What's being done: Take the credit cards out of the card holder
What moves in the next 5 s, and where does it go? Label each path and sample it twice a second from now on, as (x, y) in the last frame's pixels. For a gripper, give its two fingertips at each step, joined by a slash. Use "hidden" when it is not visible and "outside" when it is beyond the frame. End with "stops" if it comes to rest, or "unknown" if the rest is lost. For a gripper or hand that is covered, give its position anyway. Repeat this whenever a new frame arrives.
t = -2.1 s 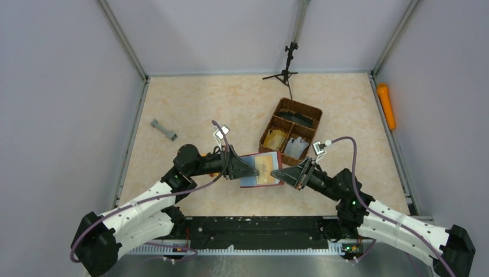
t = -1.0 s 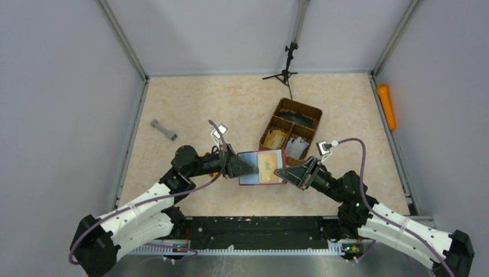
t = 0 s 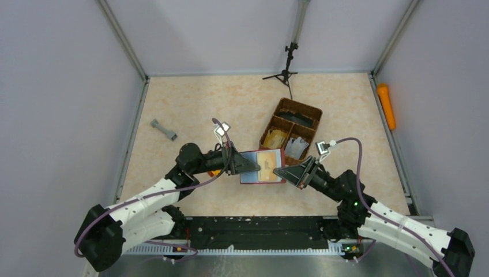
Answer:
red card holder: (262, 166) (264, 173) (264, 175) (266, 171) (266, 172) (265, 172) (264, 174) (262, 174) (263, 173) (260, 176) (261, 177)
gold credit card: (267, 167) (266, 173) (265, 174) (267, 171) (266, 171) (265, 171) (264, 172) (262, 173) stops

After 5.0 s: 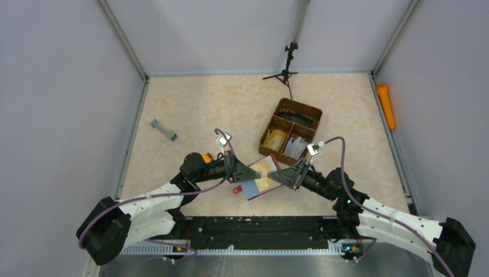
red card holder: (261, 178) (265, 173) (265, 173) (273, 168) (301, 156) (335, 140) (342, 134) (328, 135) (299, 147) (275, 161) (270, 164)
gold credit card: (261, 176) (265, 172) (265, 172) (263, 171) (265, 162) (274, 139) (276, 135) (275, 139) stops
robot's left gripper: (260, 175)/(260, 175) (260, 175)/(260, 175) (260, 175)/(260, 175) (259, 174)/(259, 174) (257, 163)/(257, 163) (272, 139)/(272, 139) (274, 131)/(274, 131) (261, 134)/(269, 136) (251, 147)/(264, 153) (251, 156)/(258, 163) (253, 161)/(258, 166)
robot's right gripper: (270, 173)/(270, 173) (274, 170)/(274, 170) (274, 170)/(274, 170) (280, 167)/(280, 167) (314, 155)/(314, 155) (350, 137)/(350, 137) (348, 135)/(348, 135) (337, 135)/(337, 135) (303, 146)/(303, 146) (283, 162)/(283, 162) (281, 163)/(281, 163)

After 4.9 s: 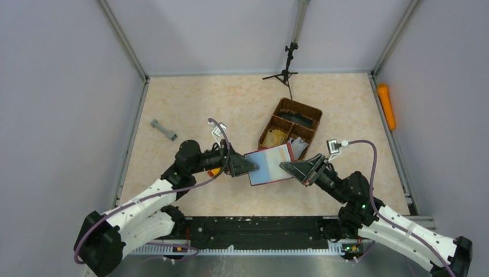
red card holder: (270, 164) (263, 168) (259, 171) (255, 175) (255, 175) (254, 175) (254, 177) (256, 177) (265, 170) stops
robot's left gripper: (252, 161)/(258, 166) (257, 166)/(257, 166) (256, 167)/(257, 167) (258, 167)/(259, 167) (258, 167)/(259, 167) (258, 167)/(258, 167) (257, 168)/(257, 169) (258, 168)/(259, 169) (255, 165)/(261, 168) (264, 169)/(267, 170) (264, 168)/(269, 170)
robot's right gripper: (281, 163)/(281, 163) (275, 165)/(275, 165) (269, 167)/(269, 167) (267, 170)/(267, 170) (272, 171)/(273, 170) (271, 170)/(271, 170) (266, 173)/(267, 172) (262, 178)/(262, 178) (270, 171)/(271, 171) (267, 171)/(270, 170) (264, 175)/(266, 175)

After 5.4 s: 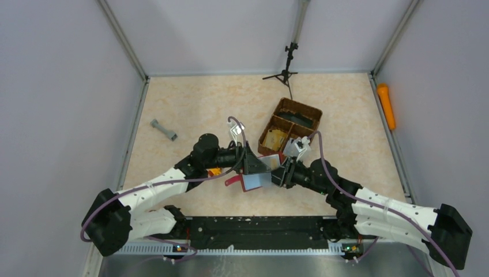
robot's left gripper: (263, 168)/(270, 169) (263, 168)/(271, 169) (259, 164)/(273, 164) (259, 164)/(271, 163) (251, 169)/(261, 169) (231, 165)/(250, 165) (246, 169)/(260, 169) (241, 166)/(256, 167) (233, 156)/(249, 161) (240, 158)/(255, 165) (254, 164)/(255, 164)
robot's right gripper: (264, 175)/(266, 175) (263, 176)/(264, 176) (262, 176)/(263, 176) (265, 177)/(266, 177) (271, 172)/(272, 172) (276, 173)/(277, 173) (272, 170)/(273, 170) (271, 168)/(272, 168) (268, 170)/(269, 170) stops

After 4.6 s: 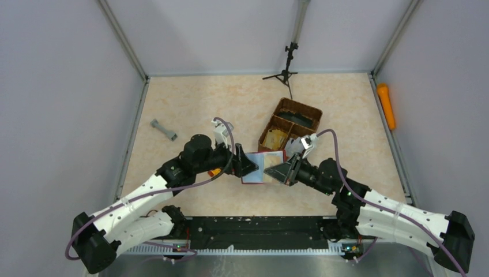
robot's left gripper: (243, 160)/(258, 166) (253, 162)/(253, 162) (250, 162)/(251, 162) (252, 163)/(252, 163) (253, 165)/(254, 165) (257, 167)/(257, 167) stops
robot's right gripper: (266, 169)/(266, 169) (265, 170)/(269, 169) (276, 167)/(278, 166) (275, 169)/(276, 169) (272, 171)/(272, 171) (269, 173)/(269, 173) (268, 173)/(270, 172) (263, 175)/(267, 174) (263, 177)/(270, 175) (258, 178)/(270, 175) (255, 176)/(267, 174)

